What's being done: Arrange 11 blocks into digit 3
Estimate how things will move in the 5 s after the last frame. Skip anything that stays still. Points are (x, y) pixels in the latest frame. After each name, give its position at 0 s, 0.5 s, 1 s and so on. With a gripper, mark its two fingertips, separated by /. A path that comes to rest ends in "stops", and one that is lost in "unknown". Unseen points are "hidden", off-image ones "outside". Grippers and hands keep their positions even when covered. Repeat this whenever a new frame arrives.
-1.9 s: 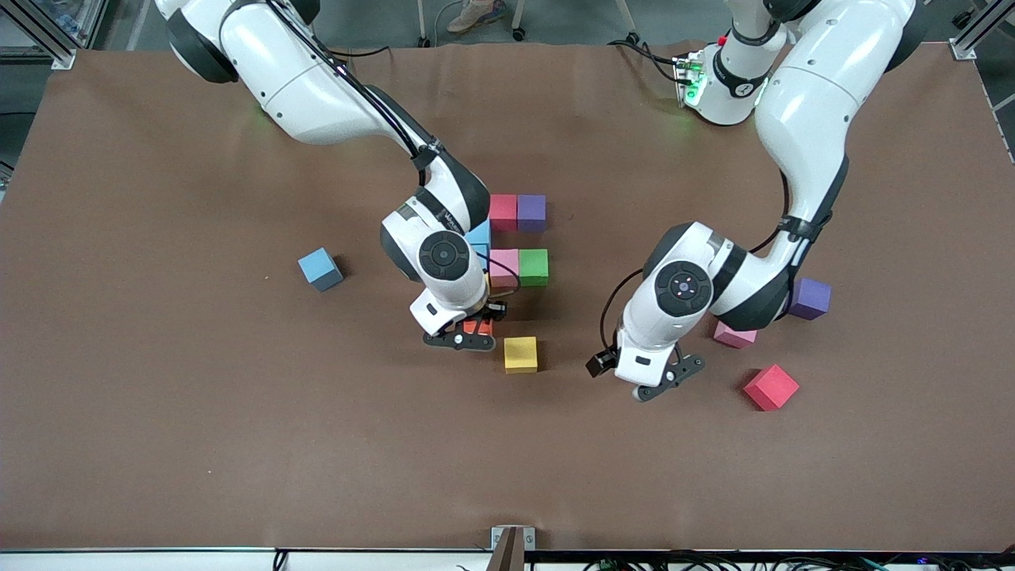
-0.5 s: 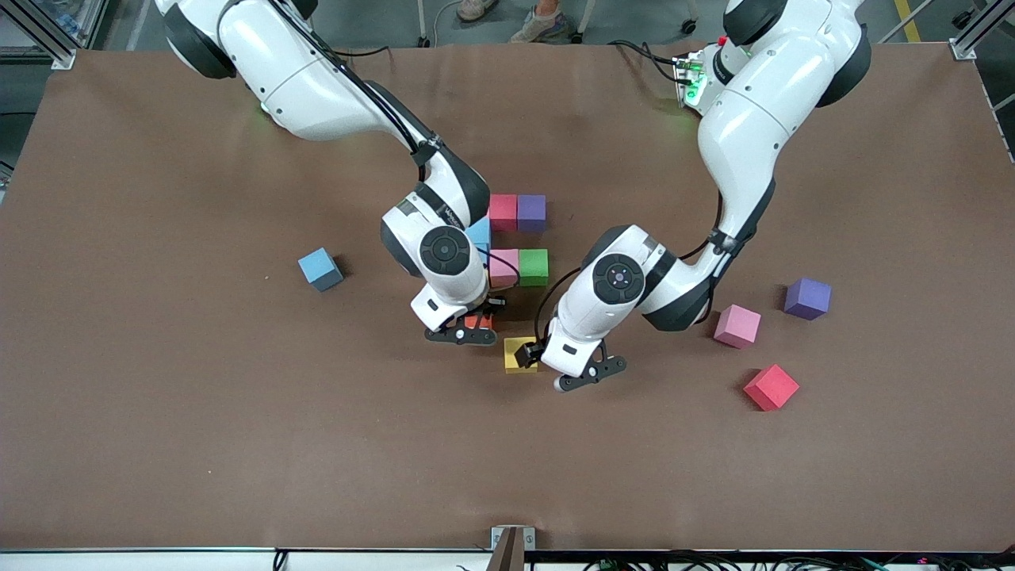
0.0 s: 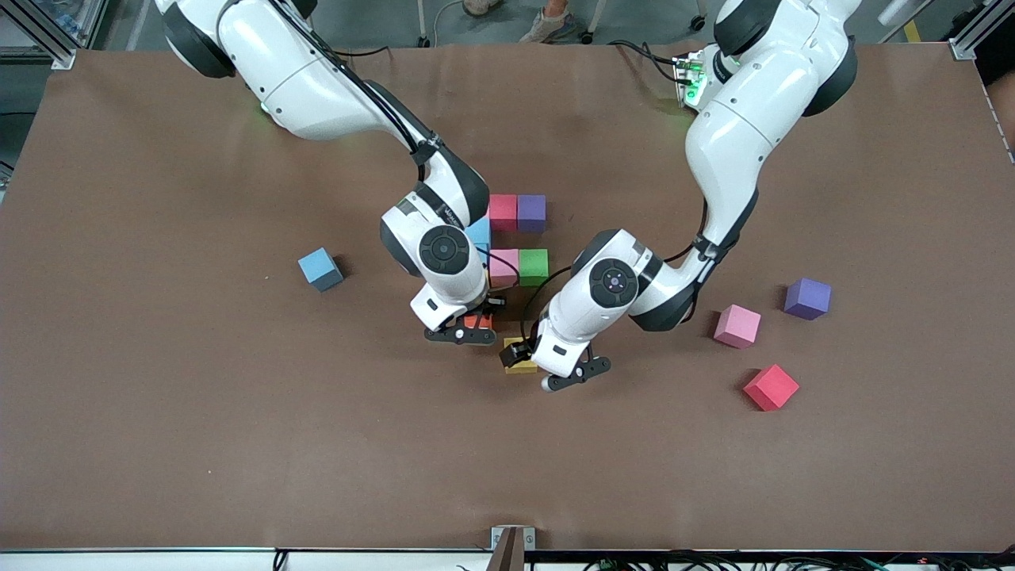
yellow block: (520, 354) (520, 354) (516, 355) (521, 365) (529, 376) (534, 374) (527, 361) (511, 340) (509, 325) (507, 319) (505, 317)
robot's left gripper: (510, 364)/(546, 351) (503, 364)/(539, 354) (496, 357)/(529, 350) (500, 359)/(526, 354) (514, 380)/(537, 371) (527, 386)/(544, 366) (527, 380)/(530, 352) (514, 354)/(510, 327) (507, 340)/(506, 314) (504, 335)/(503, 310) (501, 331)/(500, 306)
robot's right gripper: (464, 314)/(486, 315) (464, 314)/(485, 315) (464, 314)/(485, 315) (450, 312)/(489, 315) (449, 312)/(491, 315) (440, 310)/(484, 314) (354, 328)/(401, 329) (239, 333)/(290, 332) (175, 300)/(230, 303) (128, 280)/(183, 283) (88, 263)/(146, 266)

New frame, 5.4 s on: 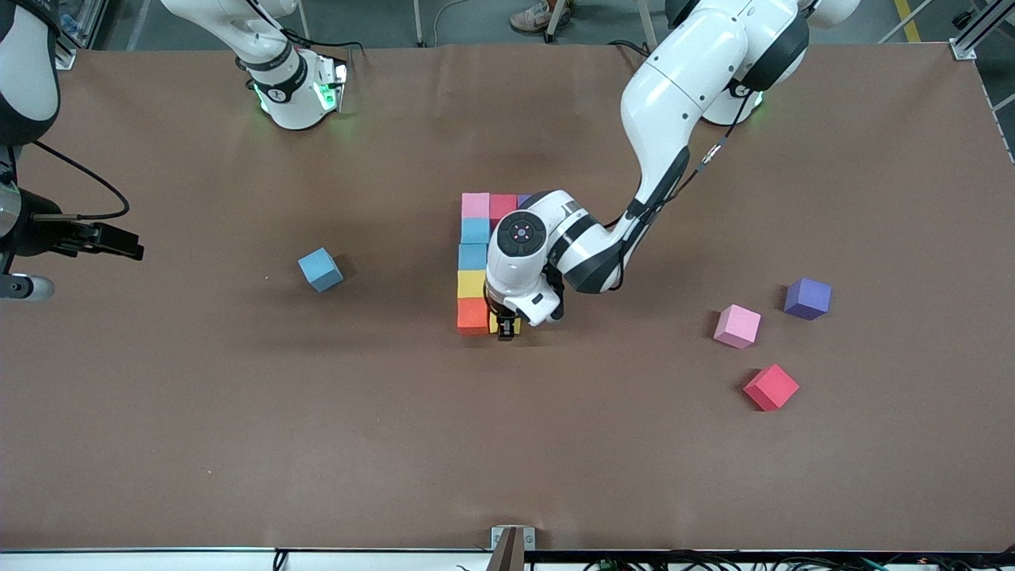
robot's left gripper: (502, 332)/(502, 307) (502, 333)/(501, 308) (502, 334)/(501, 309) (504, 341)/(502, 302) (497, 336)/(495, 296) (525, 334)/(533, 291) (643, 363)/(665, 319) (723, 349)/(751, 311) (728, 337)/(754, 301) (733, 343)/(755, 307) (761, 348)/(777, 309)
robot's right gripper: (78, 250)/(139, 253) (80, 237)/(143, 242) (62, 236)/(127, 241) (59, 236)/(125, 240) (72, 227)/(135, 230) (67, 222)/(130, 225) (56, 189)/(121, 192) (51, 175)/(118, 178) stops

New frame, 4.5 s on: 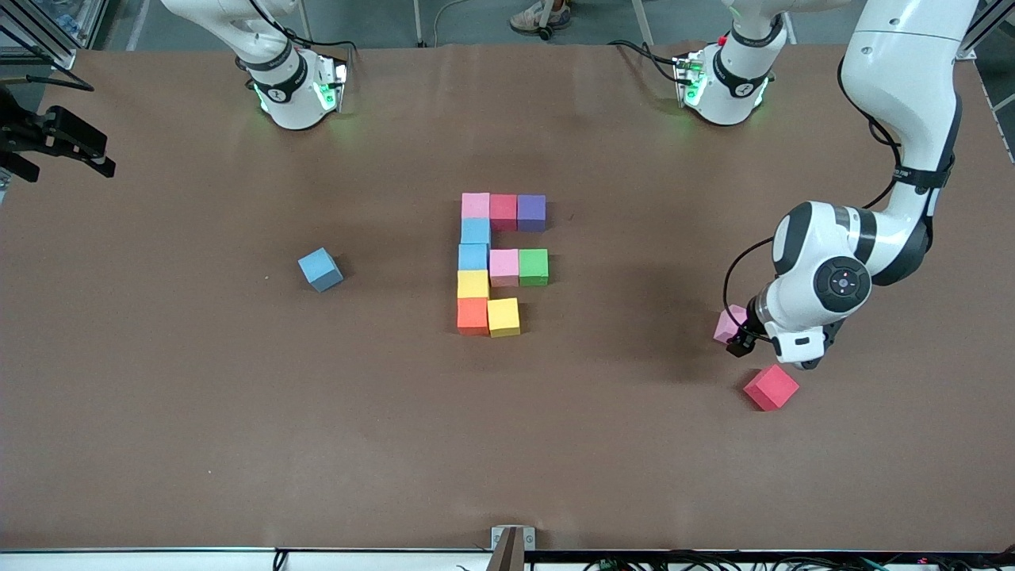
pink block: (736, 327) (736, 327) (736, 327) (734, 327) (717, 329) (670, 333) (620, 336) (585, 334) (563, 326) (548, 322) (543, 320)
robot's left gripper: (733, 343)/(755, 307) (761, 348)/(777, 309) (748, 349)/(760, 311) (739, 341)/(749, 312) (726, 343)/(731, 320) (670, 347)/(672, 322) (631, 351)/(629, 325) (587, 345)/(584, 319) (571, 339)/(569, 314) (554, 335)/(553, 310) (548, 332)/(548, 308)

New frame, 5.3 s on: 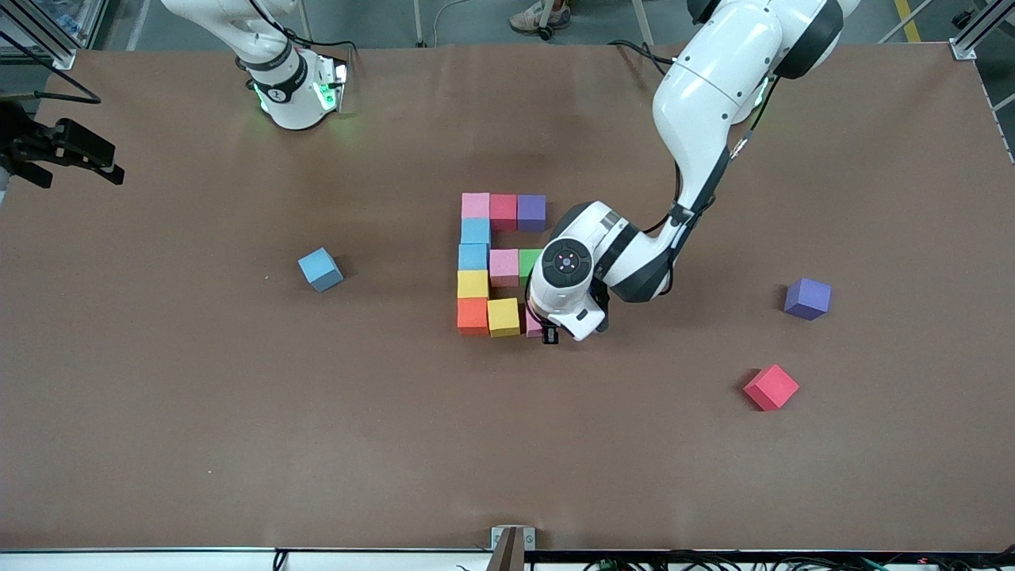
robot's left gripper: (546, 332)/(546, 307) (545, 331)/(545, 307) (544, 331)/(544, 306) (542, 332)/(543, 307) (540, 332)/(541, 308) (539, 333)/(540, 308) (534, 337)/(537, 297) (535, 339)/(541, 296) (606, 340)/(624, 293) (731, 336)/(767, 294) (836, 290)/(891, 261)

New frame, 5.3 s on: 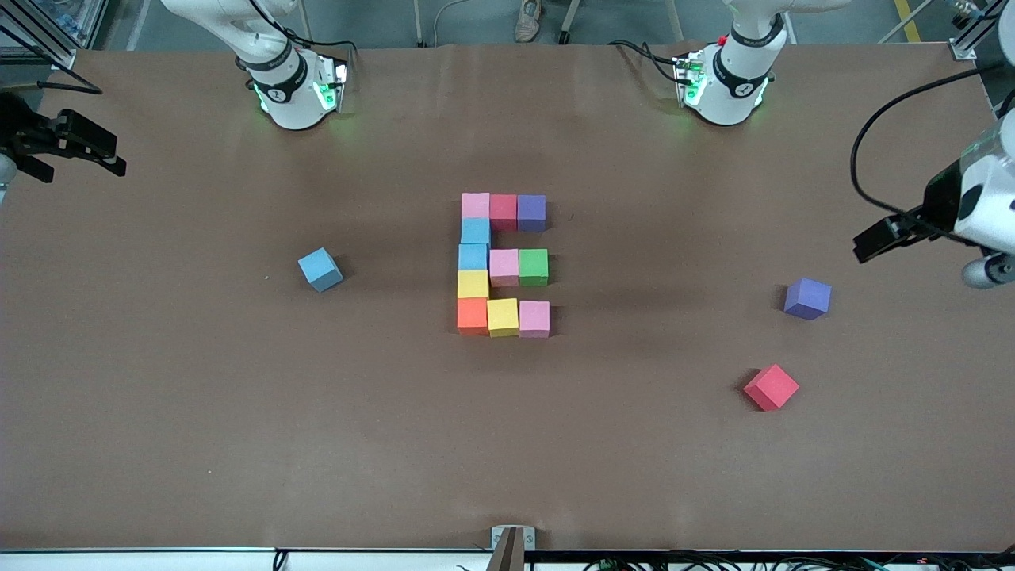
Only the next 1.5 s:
robot's left gripper: (861, 255)/(924, 234) (889, 199)/(956, 188) (874, 181)/(941, 173) (820, 178)/(887, 176)

